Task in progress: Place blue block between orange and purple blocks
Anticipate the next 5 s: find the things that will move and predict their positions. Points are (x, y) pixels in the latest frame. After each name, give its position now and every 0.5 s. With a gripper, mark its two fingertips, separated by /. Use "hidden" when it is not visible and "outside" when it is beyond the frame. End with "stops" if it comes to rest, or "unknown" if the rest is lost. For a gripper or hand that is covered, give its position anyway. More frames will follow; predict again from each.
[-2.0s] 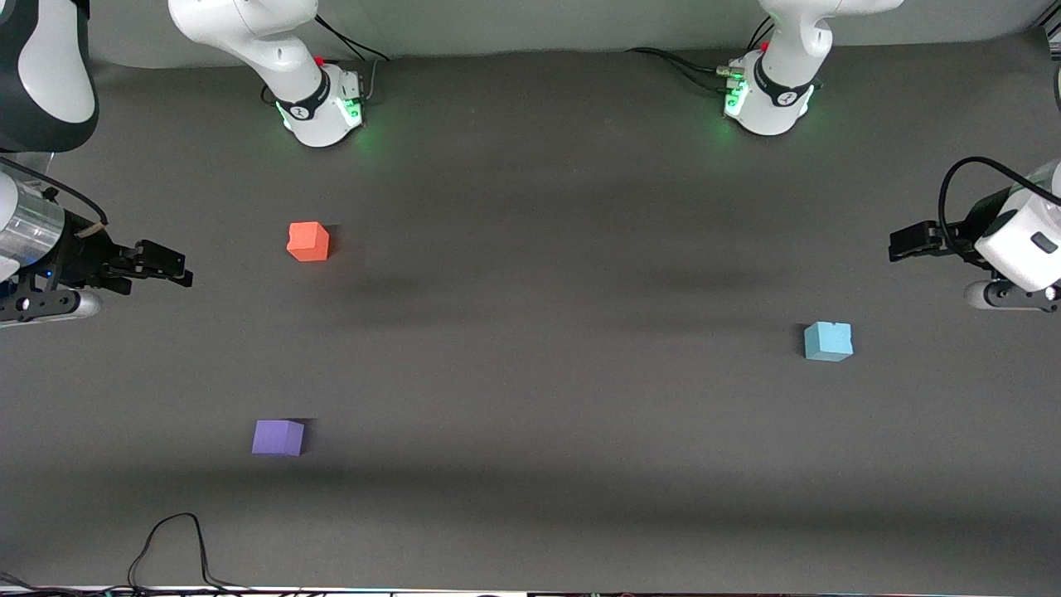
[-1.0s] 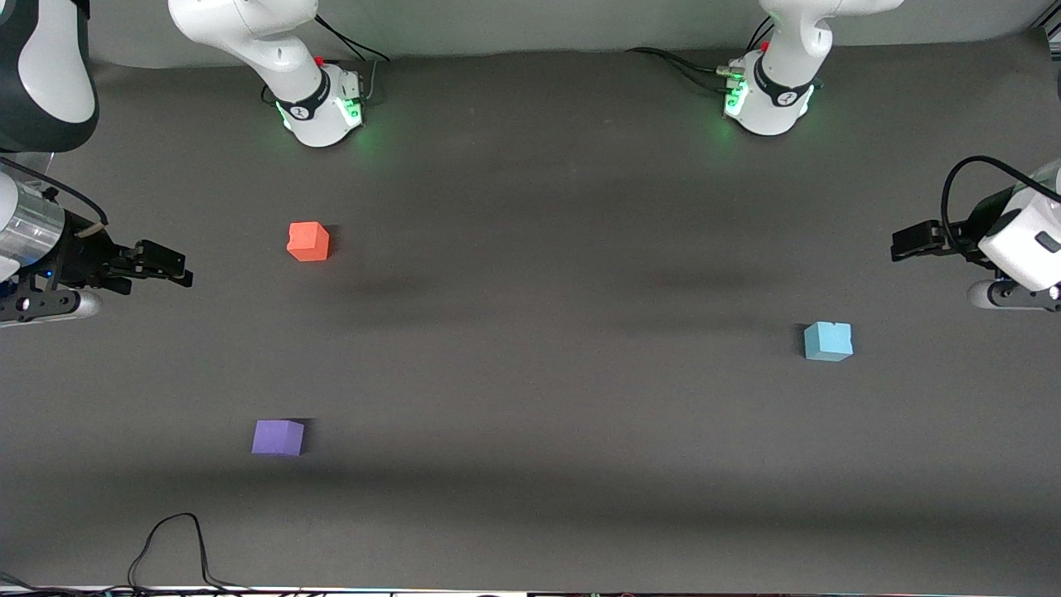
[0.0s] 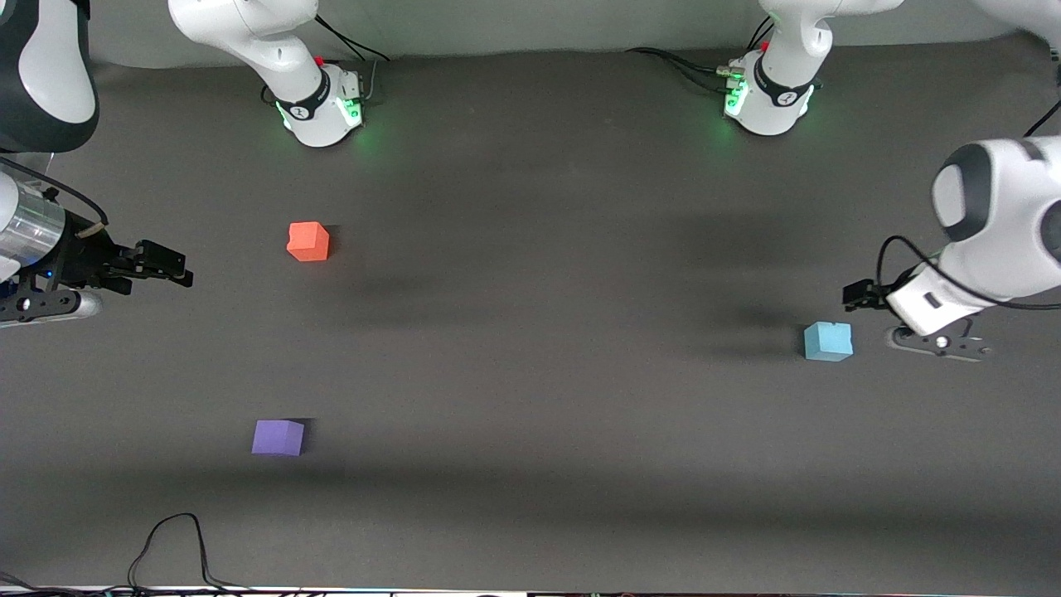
light blue block: (827, 340) (827, 340) (827, 340) (829, 341) (800, 331) (722, 304) hidden hidden hidden (544, 282) (544, 282)
robot's left gripper: (849, 307)/(904, 316) (816, 330)/(865, 339) (810, 340)/(856, 349) (817, 344)/(848, 350) (833, 339)/(863, 344) (758, 310)/(790, 310) (587, 281)/(618, 280) (532, 280)/(558, 278) (526, 289)/(561, 285) (574, 293)/(625, 288) (791, 326)/(849, 323)
robot's right gripper: (132, 288)/(189, 281) (132, 288)/(189, 281) (133, 288)/(189, 281) (132, 288)/(189, 281) (133, 288)/(189, 281) (133, 288)/(189, 281) (133, 288)/(189, 281) (134, 288)/(190, 282) (148, 289)/(204, 283) (270, 293)/(326, 283) (464, 288)/(514, 281)

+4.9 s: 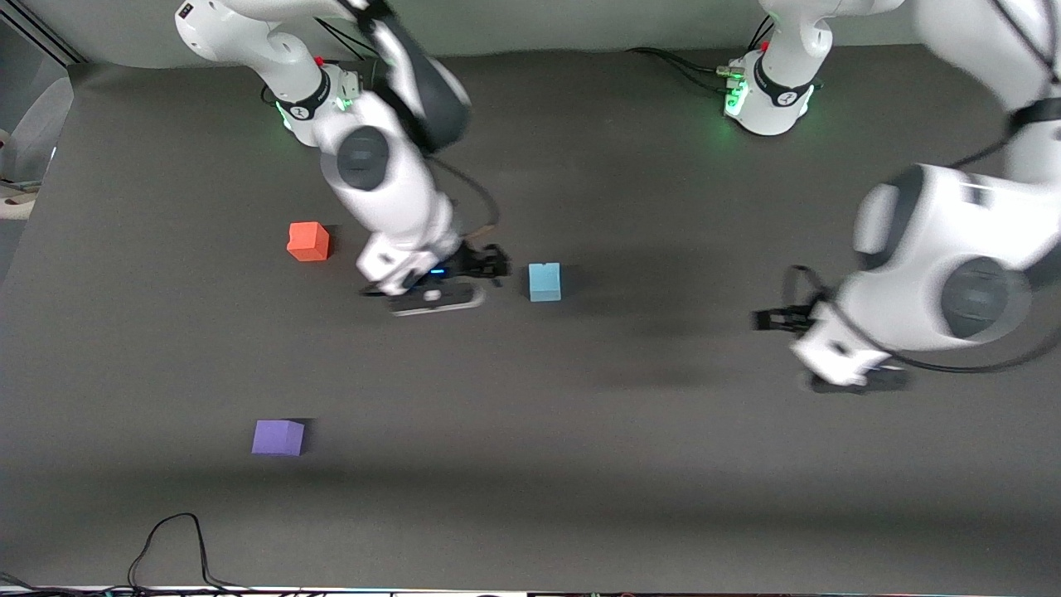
light blue block: (544, 282) hidden hidden hidden hidden hidden (345, 308) (283, 314) (246, 321) (276, 326) (299, 330)
robot's left gripper: (766, 322)/(824, 319) (898, 310)/(961, 308) (911, 257)/(981, 254) (908, 254)/(977, 251) (897, 255)/(966, 253) (900, 255)/(968, 253) (894, 254)/(962, 253) stops
robot's right gripper: (446, 289)/(497, 282) (512, 287)/(557, 283) (517, 287)/(560, 285) (522, 289)/(561, 288) (530, 286)/(556, 286) (513, 294)/(540, 295) (400, 307)/(432, 307) (240, 312)/(272, 311) (246, 323)/(273, 320) (279, 332)/(305, 327) (287, 334)/(312, 330)

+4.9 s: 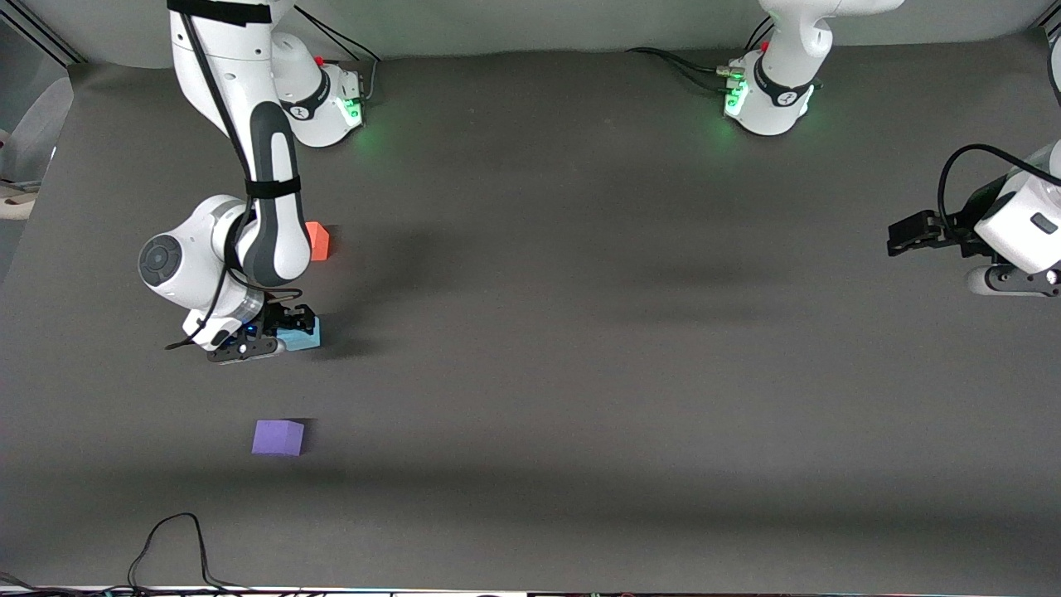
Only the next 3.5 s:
robot's right gripper: (284, 334)/(309, 330) (285, 334)/(318, 329) (261, 343)/(303, 337) (208, 347)/(255, 333) (158, 331)/(213, 320) (120, 314)/(177, 304) (123, 267)/(180, 257) (134, 233)/(192, 225)

